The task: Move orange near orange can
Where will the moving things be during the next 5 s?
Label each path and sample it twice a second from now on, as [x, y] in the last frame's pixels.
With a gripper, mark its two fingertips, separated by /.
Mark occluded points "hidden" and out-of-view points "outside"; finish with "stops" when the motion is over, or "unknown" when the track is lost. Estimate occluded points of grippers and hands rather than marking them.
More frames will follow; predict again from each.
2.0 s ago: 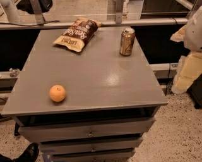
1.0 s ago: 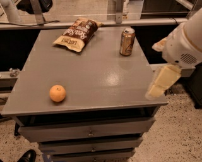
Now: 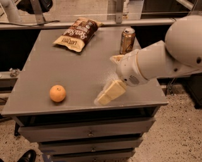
orange fruit: [58, 93] [58, 93] [58, 93] [58, 93] [58, 93] [58, 93] [58, 93] [64, 88] [74, 82] [86, 73] [90, 70]
robot gripper: [97, 103]/[111, 59] [74, 108]/[93, 62] [64, 109]/[86, 63] [57, 112]/[78, 67] [50, 115]/[72, 72] [47, 112]/[69, 75] [49, 101]/[62, 82] [56, 95]/[65, 81] [66, 89]/[76, 75] [77, 80]/[88, 66] [81, 77]/[92, 62]

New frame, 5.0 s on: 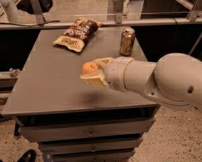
orange fruit: [90, 70] [112, 63] [133, 55] [145, 51] [146, 50] [144, 50] [139, 51] [137, 52] [137, 52] [136, 53] [135, 53]
robot gripper: [81, 77]/[92, 62] [103, 69]/[114, 55] [124, 61]/[135, 48] [136, 56]/[147, 46] [138, 54]/[148, 45] [136, 53]/[145, 46] [131, 54]/[141, 47] [130, 55]/[139, 48] [130, 54]/[139, 47] [124, 61]/[148, 45] [124, 63]/[152, 44]

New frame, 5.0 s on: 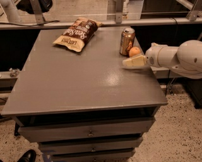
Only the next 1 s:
robot gripper: [124, 63]/[152, 44] [129, 63]/[158, 41] [139, 65]/[167, 37]

